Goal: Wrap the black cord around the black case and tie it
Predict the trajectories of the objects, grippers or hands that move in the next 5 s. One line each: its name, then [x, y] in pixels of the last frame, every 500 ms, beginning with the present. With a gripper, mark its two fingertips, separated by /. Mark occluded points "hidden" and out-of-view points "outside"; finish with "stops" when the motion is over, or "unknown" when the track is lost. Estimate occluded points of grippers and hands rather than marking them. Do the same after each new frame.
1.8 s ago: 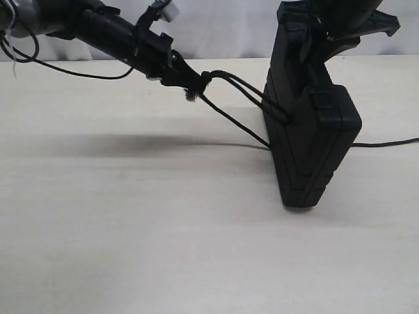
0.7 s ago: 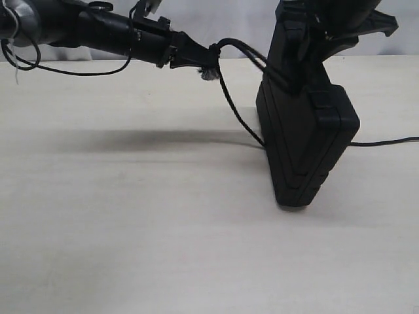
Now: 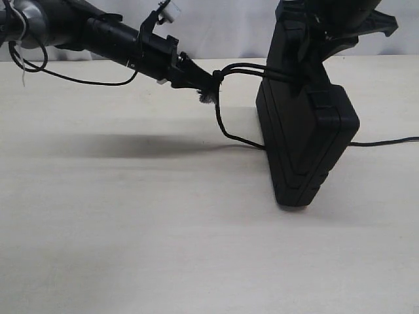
black cord: [285, 111] [305, 117] [323, 122] [327, 120] [328, 123] [328, 124] [328, 128] [326, 129] stops
robot's left gripper: [218, 88]/[218, 88] [252, 95]/[252, 96] [287, 108]/[287, 108] [296, 94]/[296, 95] [282, 98]/[289, 111] [276, 115]/[281, 132] [289, 109]/[290, 109] [269, 118]/[270, 126] [280, 109]/[280, 110] [228, 87]/[230, 89] outside

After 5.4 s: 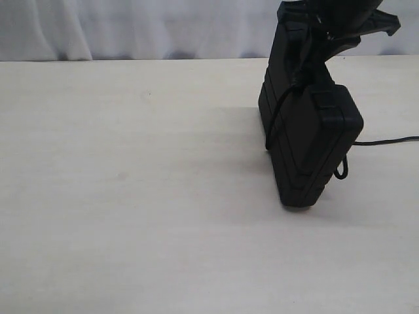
robot's right gripper: [302, 60]/[317, 61] [302, 60]/[317, 61] [302, 60]/[317, 61] [302, 60]/[317, 61] [302, 60]/[317, 61] [302, 60]/[317, 61] [302, 60]/[317, 61] [302, 60]/[317, 61] [302, 60]/[317, 61] [302, 60]/[317, 61] [294, 60]/[308, 61]

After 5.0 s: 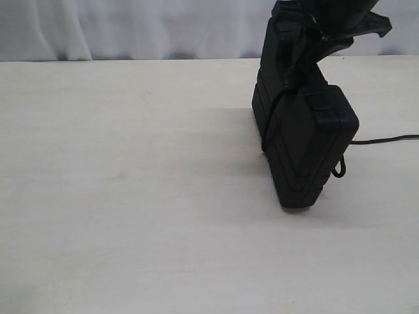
black case: [302, 124] [275, 136] [254, 167] [252, 176] [251, 181] [251, 181] [256, 179] [264, 175] stops
black cord: [321, 130] [304, 138] [282, 167] [276, 178] [274, 184] [275, 181] [282, 167] [289, 153] [290, 156] stops
robot's right gripper: [294, 60]/[308, 61] [239, 74]/[254, 74] [186, 142]/[197, 143] [177, 152]/[193, 152] [192, 145]/[216, 135] [211, 213]/[236, 190] [238, 176]/[240, 173] [257, 128]/[259, 124] [257, 152]/[264, 127] [277, 111]/[300, 94] [288, 20]/[291, 19]

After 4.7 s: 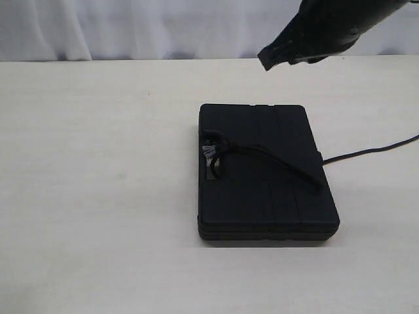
robot's left gripper: outside outside outside outside outside [3, 55]/[3, 55] [197, 78]/[199, 89] [282, 138]/[274, 171] [288, 140]/[281, 173] [279, 143]/[273, 176] [279, 141]/[273, 174]
robot's right gripper: [287, 62]/[295, 58] [318, 21]/[321, 21] [406, 25]/[410, 24] outside outside [402, 103]/[405, 102] [402, 104]/[406, 103] outside [413, 137]/outside [416, 133]/outside [373, 123]/[384, 130]

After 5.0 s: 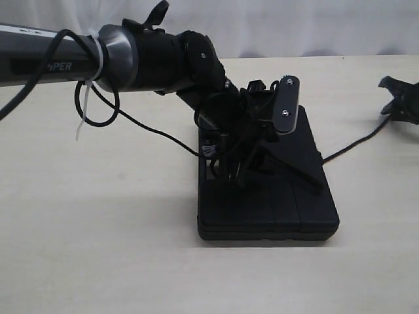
black cord: [289, 154] [286, 153] [282, 151] [282, 154] [287, 157] [290, 157] [290, 156] [289, 156] [291, 156] [289, 145] [285, 135]
robot's left gripper: [279, 141]/[273, 174] [279, 145]/[272, 177] [278, 149]/[271, 182] [272, 153]/[262, 185] [272, 153]/[262, 185] [272, 152]/[262, 183] [272, 151]/[262, 183] [272, 151]/[262, 183] [271, 150]/[267, 167] [266, 136]/[266, 138] [241, 107]/[242, 108]
robot's right gripper: [381, 122]/[393, 130] [331, 134]/[334, 134] [328, 141]/[331, 141] [340, 167]/[343, 167] [360, 196]/[381, 196] [372, 149]/[395, 153] [357, 137]/[378, 138] [363, 148]/[370, 148] [369, 159]/[372, 159] [360, 142]/[363, 142] [361, 140]/[364, 140]

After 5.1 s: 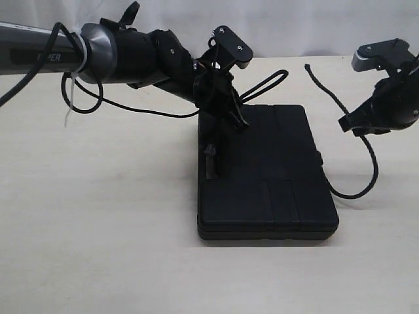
black cord: [283, 133] [278, 136] [273, 135] [274, 136] [275, 139] [275, 147] [281, 151] [283, 153] [282, 153] stops
robot's left gripper: [240, 105]/[241, 106] [238, 99]/[239, 100] [238, 103]/[239, 104] [239, 109]/[239, 110] [243, 117]/[244, 118] [262, 140]/[262, 142] [269, 140]/[269, 170] [259, 145]/[256, 174] [260, 145]/[259, 159] [262, 154]/[262, 155] [266, 153]/[266, 153]
robot's right gripper: [354, 133]/[357, 132] [338, 156]/[340, 155] [324, 147]/[326, 146] [324, 138]/[326, 136] [325, 136]/[327, 135] [313, 131]/[315, 131] [307, 135]/[320, 129] [339, 115]/[355, 108] [339, 141]/[341, 140] [328, 153]/[344, 138] [327, 151]/[329, 149]

